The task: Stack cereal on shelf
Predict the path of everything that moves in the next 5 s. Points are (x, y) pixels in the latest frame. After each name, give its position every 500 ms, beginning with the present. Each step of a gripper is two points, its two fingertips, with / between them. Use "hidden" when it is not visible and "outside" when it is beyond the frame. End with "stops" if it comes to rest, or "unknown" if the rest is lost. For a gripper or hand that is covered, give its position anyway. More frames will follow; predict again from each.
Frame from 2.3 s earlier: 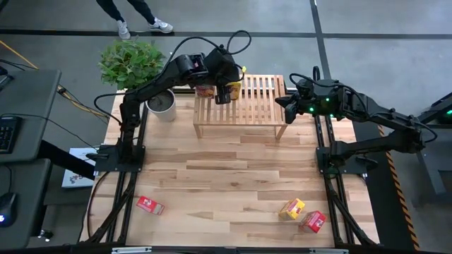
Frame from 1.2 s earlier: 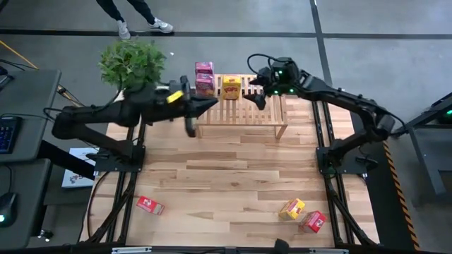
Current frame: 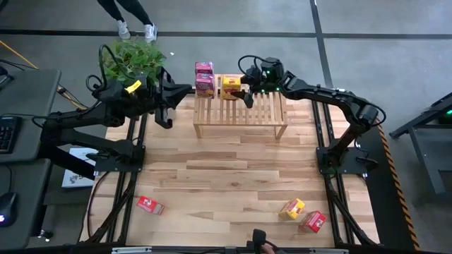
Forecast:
yellow cereal box: (231, 87) (226, 77) (222, 70) (224, 74) (226, 74) stops
robot's right gripper: (230, 93)/(233, 82) (228, 76)/(230, 70) (221, 67)/(222, 61) (223, 71)/(223, 66) (223, 71)/(224, 65) (223, 71)/(225, 61) (230, 63)/(229, 54) (265, 102)/(259, 92) (288, 164)/(297, 158) (299, 201)/(313, 200) (296, 205)/(309, 205)

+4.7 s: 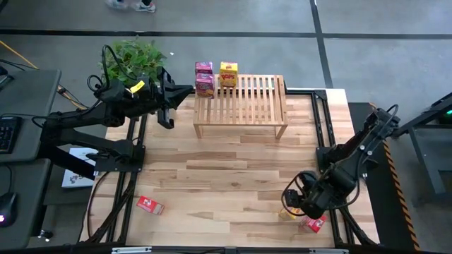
yellow cereal box: (292, 210) (292, 210) (292, 210) (292, 210) (292, 210) hidden hidden (267, 172) (245, 112) (238, 95) (237, 94)
robot's right gripper: (292, 206)/(306, 206) (293, 209)/(307, 209) (290, 207)/(304, 207) (291, 203)/(305, 203) (292, 203)/(306, 203) (290, 206)/(304, 206) (292, 206)/(299, 205) (266, 182)/(269, 178) (253, 98)/(257, 94) (241, 95)/(244, 89) (240, 92)/(243, 82)

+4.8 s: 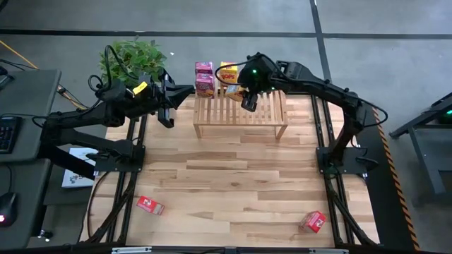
yellow cereal box: (237, 93) (237, 95) (238, 96) (238, 96) (238, 97) (238, 96) (234, 93) (229, 89) stops
robot's right gripper: (240, 93)/(243, 84) (236, 89)/(238, 78) (242, 83)/(244, 74) (257, 104)/(260, 96) (244, 99)/(247, 88) (239, 102)/(241, 91) (235, 86)/(237, 82) (229, 88)/(231, 83) (227, 90)/(229, 84) (227, 89)/(231, 80) (236, 82)/(239, 72)

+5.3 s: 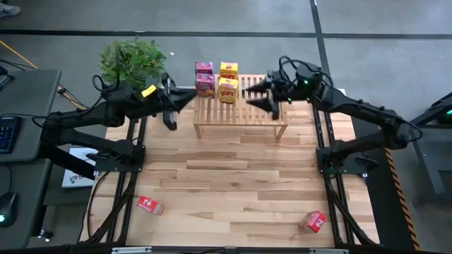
red cereal box: (150, 205) (150, 205) (150, 205) (150, 205) (150, 205) (152, 204) (175, 187) (198, 169) (214, 156) (217, 145) (220, 141)
robot's left gripper: (197, 91)/(197, 92) (192, 148)/(185, 159) (163, 206)/(152, 221) (154, 200)/(147, 215) (152, 197)/(145, 211) (152, 197)/(147, 207) (175, 183)/(173, 192) (200, 158)/(200, 166) (208, 151)/(209, 159) (210, 140)/(210, 148) (213, 138)/(214, 146)
robot's right gripper: (247, 100)/(246, 90) (253, 118)/(254, 109) (253, 124)/(255, 115) (254, 126)/(256, 117) (254, 124)/(257, 115) (254, 123)/(258, 113) (255, 131)/(255, 121) (234, 154)/(233, 142) (227, 160)/(227, 148) (223, 152)/(224, 140) (223, 144)/(224, 132)

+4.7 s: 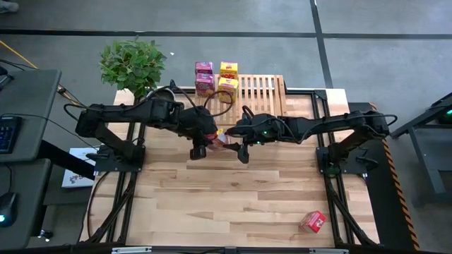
red cereal box: (217, 140) (223, 141) (228, 142) (238, 136) (268, 107) (264, 79) (250, 68) (248, 68) (246, 71) stops
robot's left gripper: (211, 136)/(212, 143) (213, 141)/(215, 149) (222, 137)/(223, 146) (214, 135)/(215, 148) (210, 110)/(210, 123) (198, 95)/(199, 106) (195, 89)/(197, 99) stops
robot's right gripper: (223, 145)/(224, 133) (223, 149)/(223, 137) (225, 154)/(224, 145) (237, 147)/(236, 139) (263, 118)/(265, 112) (256, 81)/(260, 76) (244, 74)/(245, 69) (242, 75)/(243, 70) (241, 77)/(242, 72) stops

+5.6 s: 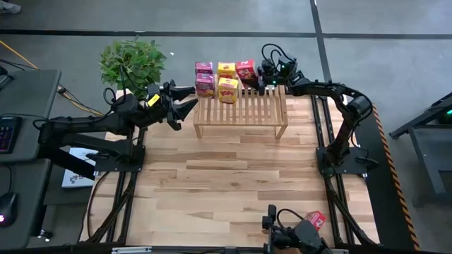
robot's left gripper: (195, 89)/(198, 99) (195, 89)/(198, 99) (195, 89)/(198, 99) (195, 89)/(198, 100) (195, 89)/(198, 100) (195, 89)/(198, 100) (195, 89)/(198, 100) (193, 86)/(196, 95) (189, 87)/(189, 99) stops
robot's right gripper: (242, 81)/(243, 76) (243, 81)/(245, 73) (245, 82)/(245, 75) (243, 80)/(243, 72) (242, 76)/(242, 69) (245, 71)/(243, 63) (257, 63)/(253, 55) (289, 50)/(279, 43) (254, 106)/(245, 103) (291, 195)/(301, 190) (315, 216)/(318, 203)

